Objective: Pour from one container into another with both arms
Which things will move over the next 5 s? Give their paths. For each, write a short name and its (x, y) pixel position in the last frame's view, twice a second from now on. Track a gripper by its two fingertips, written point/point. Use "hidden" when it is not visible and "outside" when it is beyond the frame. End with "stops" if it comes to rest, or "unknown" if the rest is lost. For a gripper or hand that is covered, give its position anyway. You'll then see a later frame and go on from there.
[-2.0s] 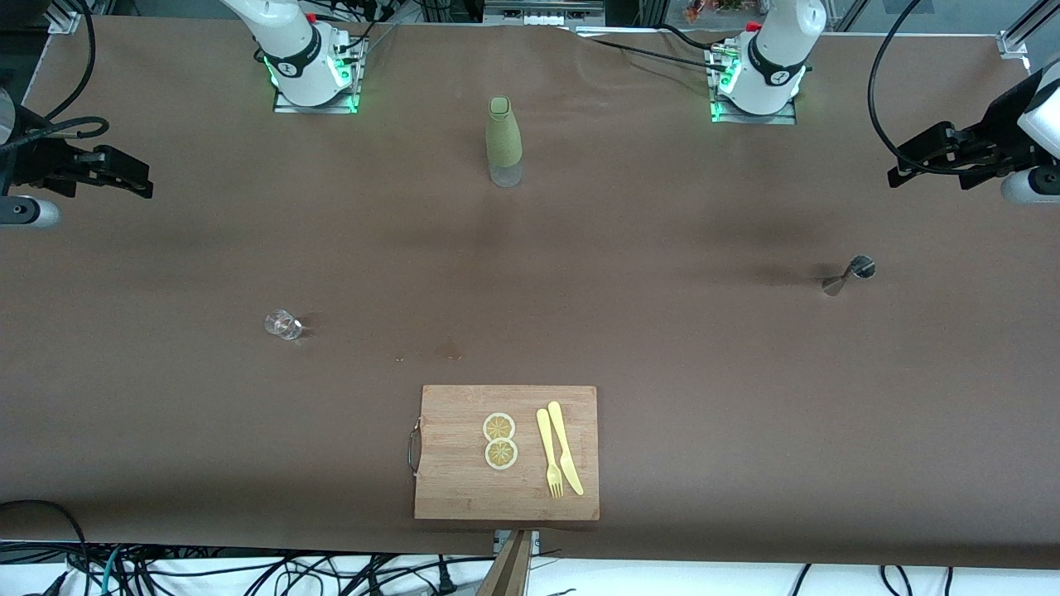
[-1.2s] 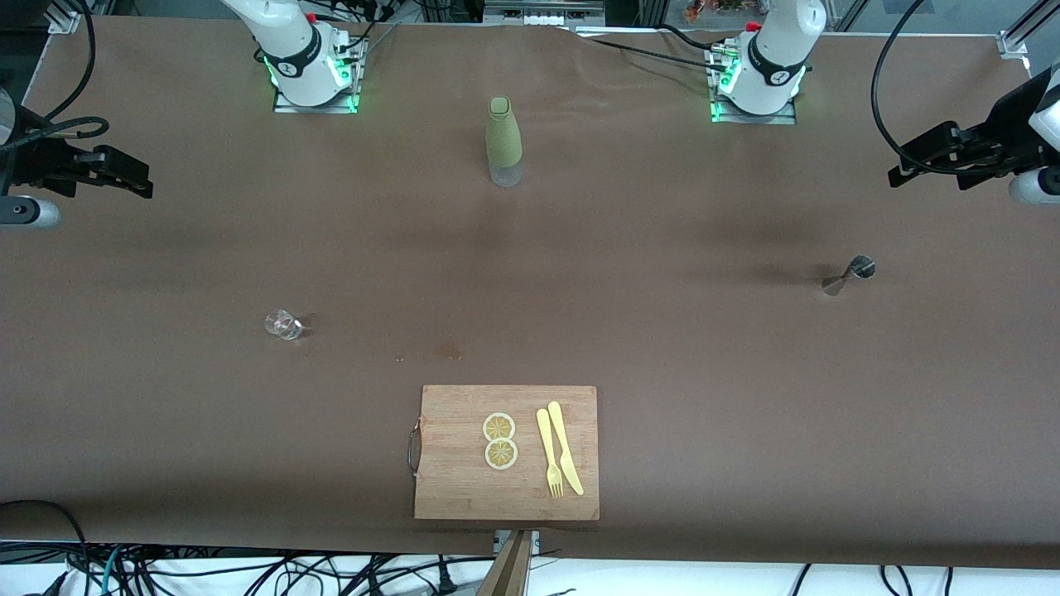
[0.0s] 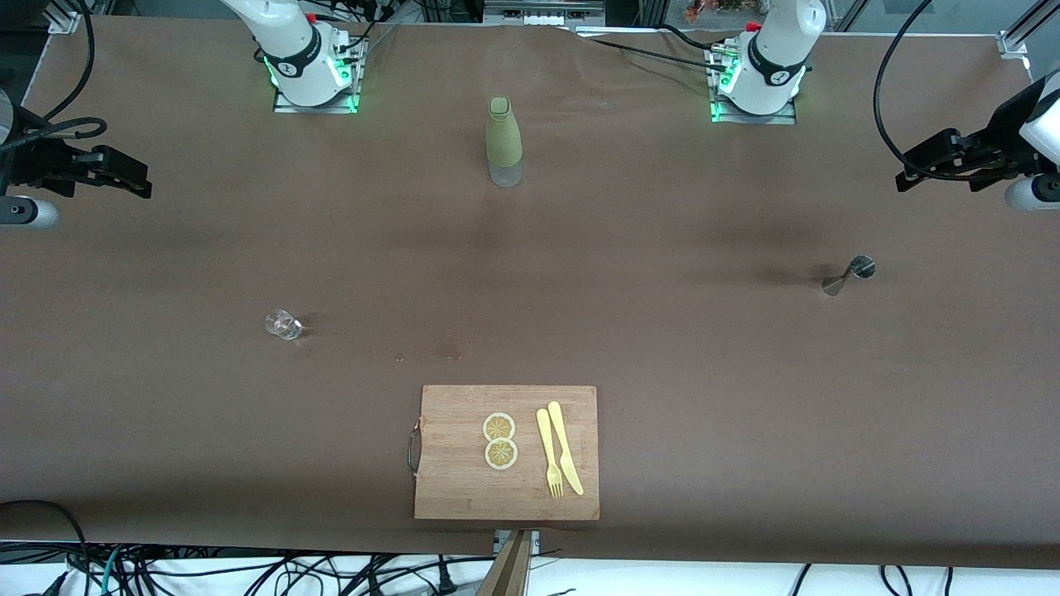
robot's left gripper: (900, 184)/(967, 183) (899, 184)/(966, 183) (899, 184)/(966, 183) (899, 184)/(966, 183) (900, 184)/(967, 183) (900, 184)/(967, 183) (907, 186)/(973, 184) (957, 226)/(1020, 231) (969, 258)/(1024, 276) (961, 258)/(995, 295) (933, 258)/(950, 302)
robot's right gripper: (73, 190)/(144, 191) (73, 190)/(144, 191) (73, 190)/(143, 191) (72, 190)/(143, 191) (72, 190)/(143, 191) (72, 190)/(143, 191) (73, 192)/(144, 193) (81, 205)/(150, 206) (97, 224)/(164, 224) (93, 283)/(152, 252) (151, 318)/(180, 274)

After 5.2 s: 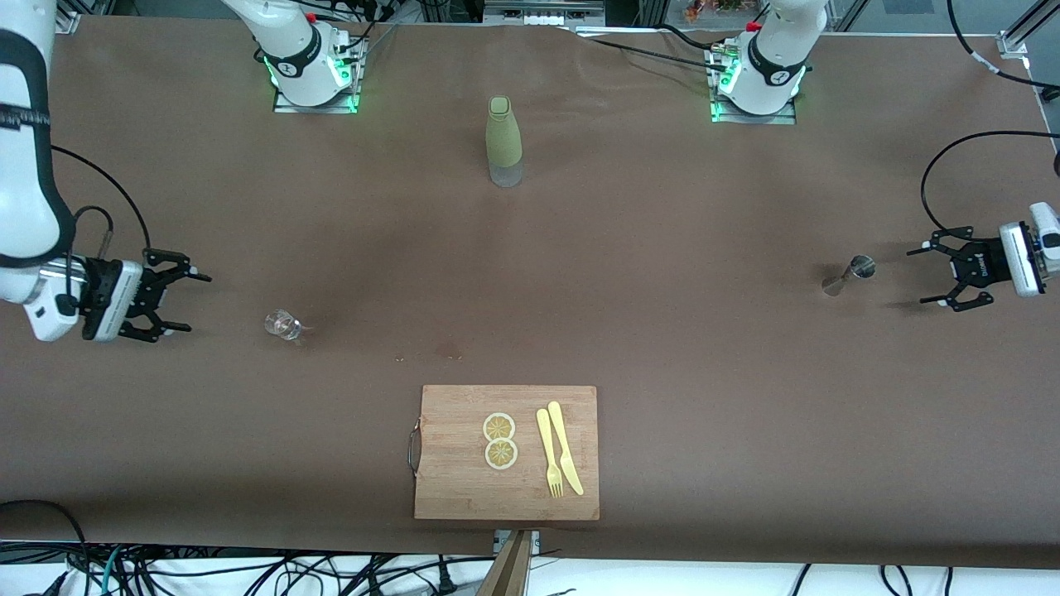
metal jigger: (848, 275) (848, 275) (848, 275) (848, 275) (848, 275) (848, 275) (848, 275) (848, 275) (846, 280) (843, 289) (840, 298)
robot's left gripper: (908, 257)/(921, 300) (879, 258)/(888, 300) (858, 258)/(866, 299) (842, 260)/(850, 300) (838, 258)/(844, 296) (834, 264)/(838, 289) (834, 264)/(837, 289) (835, 268)/(837, 285) (836, 272)/(837, 281) (844, 277)/(846, 286) (837, 293)/(838, 303)
robot's right gripper: (190, 327)/(208, 281) (240, 337)/(250, 293) (259, 346)/(270, 303) (273, 344)/(283, 302) (282, 344)/(292, 302) (291, 346)/(301, 304) (296, 347)/(305, 306) (303, 342)/(310, 314) (305, 342)/(311, 315) (307, 339)/(312, 320) (314, 352)/(318, 338)

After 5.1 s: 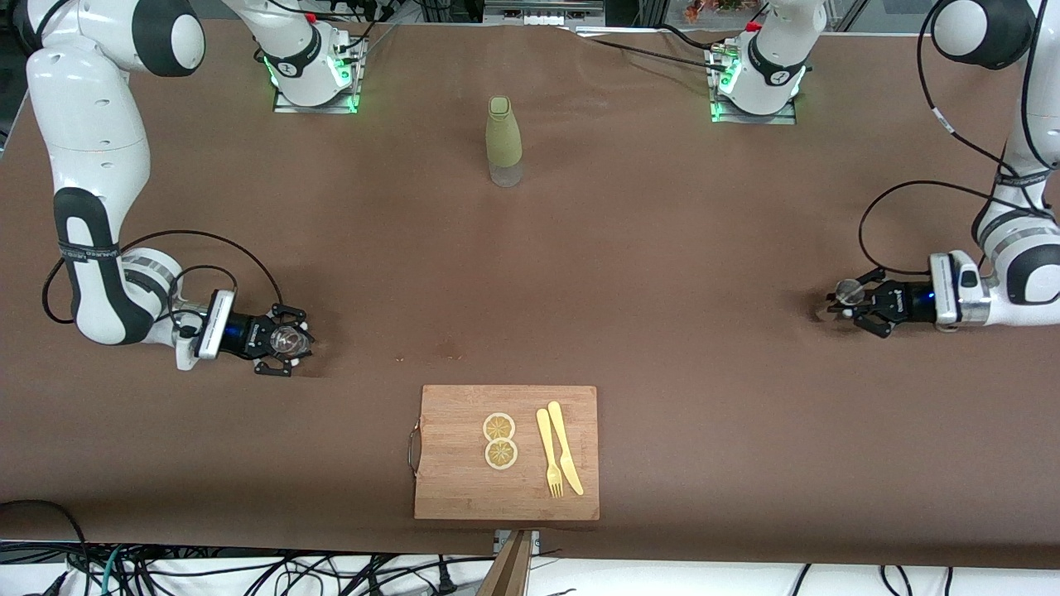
small clear glass cup: (288, 343) (310, 361) (344, 374) (383, 369) (404, 358) (418, 349) (432, 340) (443, 334) (450, 333) stops
metal jigger: (840, 300) (750, 324) (650, 338) (572, 338) (528, 334) (506, 331) (484, 328) (474, 328) (482, 331) stops
robot's left gripper: (828, 299)/(829, 309) (739, 322)/(739, 333) (639, 333)/(639, 344) (573, 334)/(574, 345) (521, 328)/(522, 338) (490, 319)/(491, 329) (480, 318)/(482, 328) (484, 324)/(485, 334) stops
robot's right gripper: (318, 354)/(321, 341) (334, 374)/(336, 360) (377, 385)/(379, 370) (410, 376)/(412, 362) (436, 361)/(436, 346) (455, 346)/(454, 331) (459, 341)/(458, 327) (459, 337)/(458, 323) (466, 335)/(466, 321) stops

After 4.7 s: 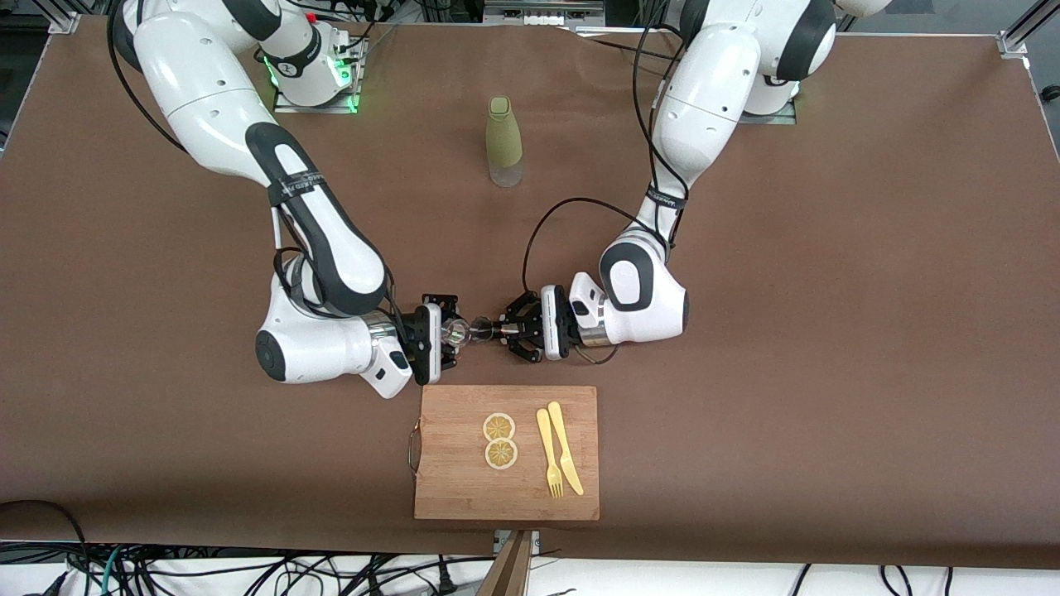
small clear glass cup: (455, 333) (459, 331) (464, 329) (469, 328) (469, 328) (469, 328) (468, 328) (459, 329) (423, 338) (377, 338) (333, 324)
metal jigger: (482, 331) (482, 331) (482, 331) (482, 331) (482, 331) (482, 331) (482, 331) (482, 331) (500, 331) (558, 326) (657, 306)
robot's left gripper: (489, 326)/(489, 336) (488, 326)/(489, 337) (488, 327)/(489, 337) (488, 327)/(489, 337) (488, 327)/(489, 337) (488, 327)/(488, 337) (487, 327)/(488, 337) (487, 327)/(488, 337) (492, 323)/(492, 333) (550, 325)/(548, 336) (655, 298)/(651, 307)
robot's right gripper: (467, 335)/(468, 321) (466, 333)/(467, 320) (468, 330)/(469, 317) (471, 327)/(472, 314) (468, 328)/(470, 314) (465, 327)/(467, 314) (465, 327)/(467, 314) (463, 331)/(463, 318) (443, 344)/(442, 330) (395, 344)/(392, 331) (361, 325)/(357, 313)

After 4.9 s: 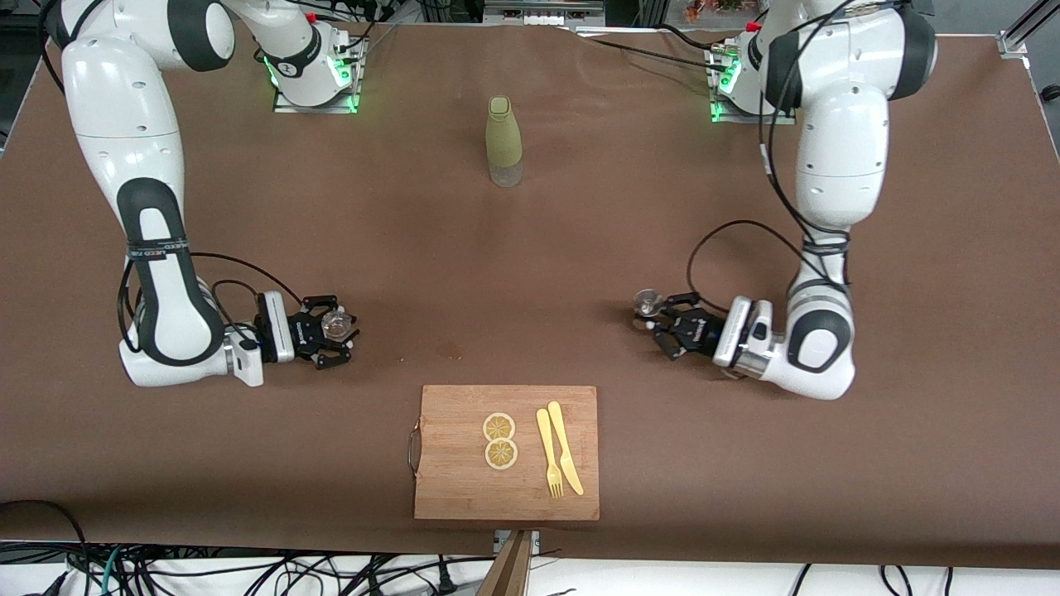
small clear glass cup: (336, 326) (314, 307) (287, 311) (281, 315) stops
metal jigger: (644, 310) (742, 278) (795, 273) (802, 276) (813, 279) stops
robot's left gripper: (641, 303)/(637, 313) (736, 271)/(731, 279) (789, 267)/(784, 275) (794, 271)/(790, 279) (800, 274)/(795, 283) (818, 277)/(804, 308) (896, 314)/(894, 354) (1003, 296)/(1006, 340) (1051, 241)/outside (1058, 200)/outside (988, 214)/(1058, 246)
robot's right gripper: (364, 329)/(360, 317) (344, 310)/(340, 297) (314, 316)/(312, 303) (308, 324)/(308, 311) (310, 326)/(309, 312) (280, 341)/(281, 302) (207, 361)/(217, 316) (142, 360)/(163, 312) (101, 296)/(154, 263) (96, 238)/(156, 230) (85, 209)/(149, 202)

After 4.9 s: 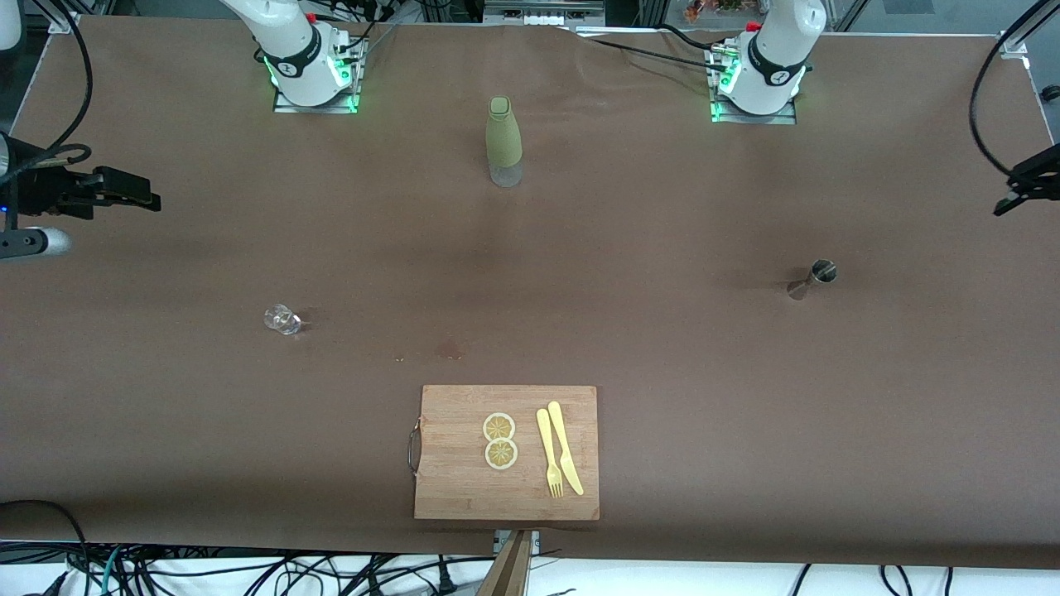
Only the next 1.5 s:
robot's left gripper: (1000, 212)/outside (912, 219)/(978, 227) (891, 220)/(955, 220) (894, 220)/(957, 219)
robot's right gripper: (91, 211)/(154, 204) (28, 186)/(104, 183) (41, 189)/(115, 192) (42, 193)/(117, 196)

